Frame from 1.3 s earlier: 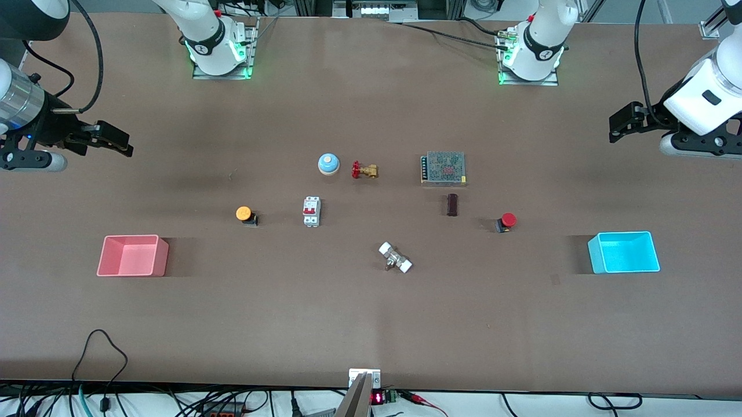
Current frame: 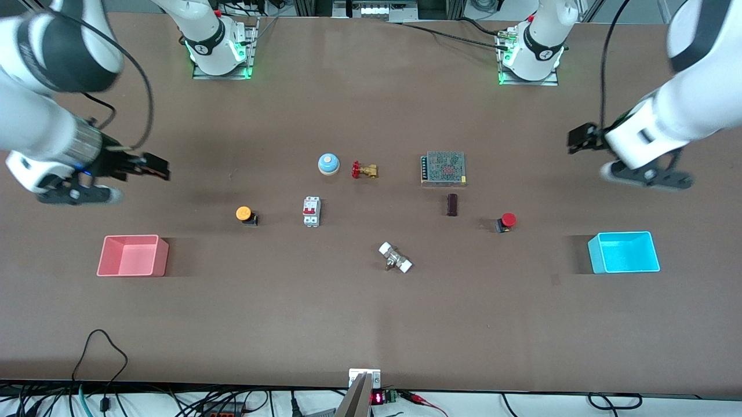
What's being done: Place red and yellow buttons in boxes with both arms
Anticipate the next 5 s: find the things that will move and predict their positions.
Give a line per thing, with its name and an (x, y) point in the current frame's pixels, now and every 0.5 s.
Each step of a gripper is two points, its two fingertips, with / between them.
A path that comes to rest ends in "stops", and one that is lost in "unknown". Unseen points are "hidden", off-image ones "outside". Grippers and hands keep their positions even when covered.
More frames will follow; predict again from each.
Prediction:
yellow push button: (246, 215) (246, 215) (246, 215) (246, 215) (246, 215) (246, 215) (246, 215) (226, 216) (155, 220) (130, 238) (130, 248)
red push button: (506, 222) (506, 222) (506, 222) (506, 222) (507, 223) (521, 226) (578, 232) (624, 243) (632, 250) (626, 253) (623, 253)
robot's left gripper: (572, 149)/(616, 157) (530, 197)/(567, 201) (504, 216)/(537, 218) (489, 222)/(520, 223) (491, 224)/(510, 225) (510, 230)/(521, 230) (569, 235)/(582, 233) (623, 244)/(635, 242) (623, 253)/(635, 251) (616, 253)/(627, 252) (614, 256)/(626, 256)
robot's right gripper: (126, 177)/(166, 176) (168, 200)/(205, 199) (208, 208)/(240, 207) (222, 217)/(253, 216) (226, 218)/(256, 217) (231, 219)/(255, 219) (241, 220)/(252, 220) (228, 223)/(240, 222) (138, 229)/(152, 227) (117, 244)/(130, 241) (122, 255)/(135, 252)

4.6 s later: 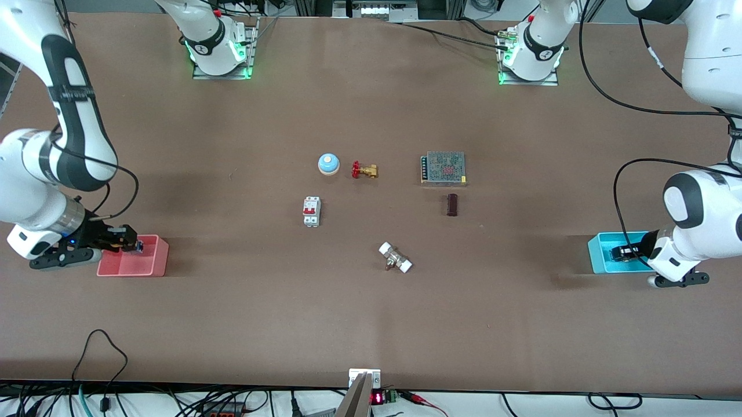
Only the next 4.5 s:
robot's left gripper: (615, 255)/(626, 254) (613, 256)/(625, 256) (608, 256)/(635, 255) (616, 251)/(648, 250) (631, 224)/(667, 224) (593, 207)/(631, 207) (565, 193)/(606, 196) (576, 171)/(620, 175) (598, 159)/(646, 166) (593, 156)/(640, 161)
robot's right gripper: (118, 249)/(131, 247) (122, 256)/(134, 254) (121, 257)/(133, 255) (124, 258)/(138, 255) (122, 258)/(145, 254) (110, 254)/(143, 247) (77, 207)/(116, 202) (66, 155)/(112, 149) (69, 150)/(116, 144) (63, 149)/(111, 143)

